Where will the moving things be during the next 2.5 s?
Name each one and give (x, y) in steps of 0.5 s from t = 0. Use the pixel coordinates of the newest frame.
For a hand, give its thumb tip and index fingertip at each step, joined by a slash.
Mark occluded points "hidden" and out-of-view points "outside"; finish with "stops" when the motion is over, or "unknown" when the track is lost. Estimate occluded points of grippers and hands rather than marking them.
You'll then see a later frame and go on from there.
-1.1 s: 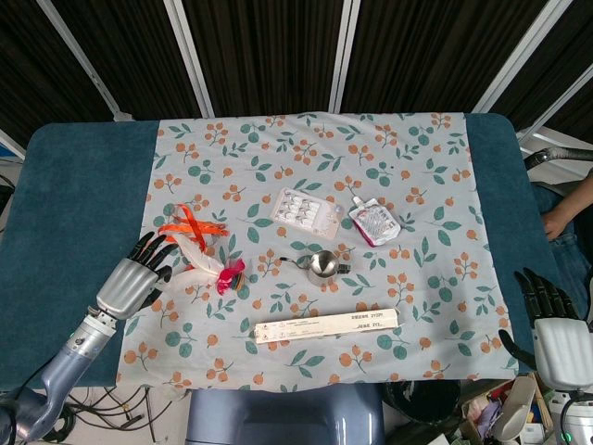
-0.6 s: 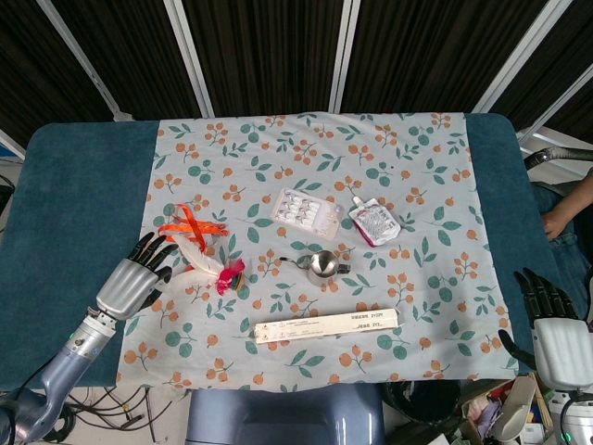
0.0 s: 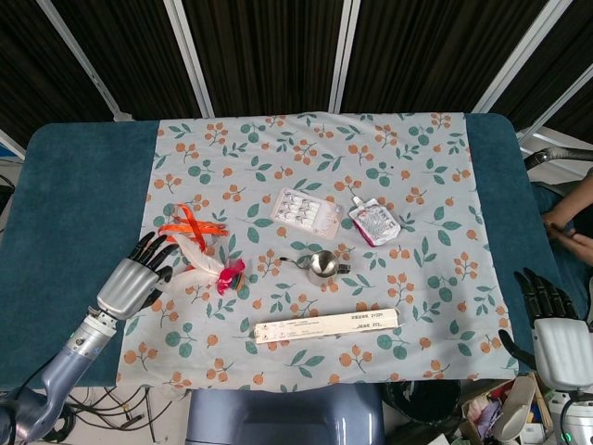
white and pink feather shuttlecock: (209, 270) (216, 267) (233, 267) (248, 270) stops
left robot hand: (162, 287)/(168, 279) (176, 282)/(182, 274) (212, 282)/(228, 266) (247, 286)/(272, 270) (230, 276)/(264, 236) (136, 279)/(148, 219)

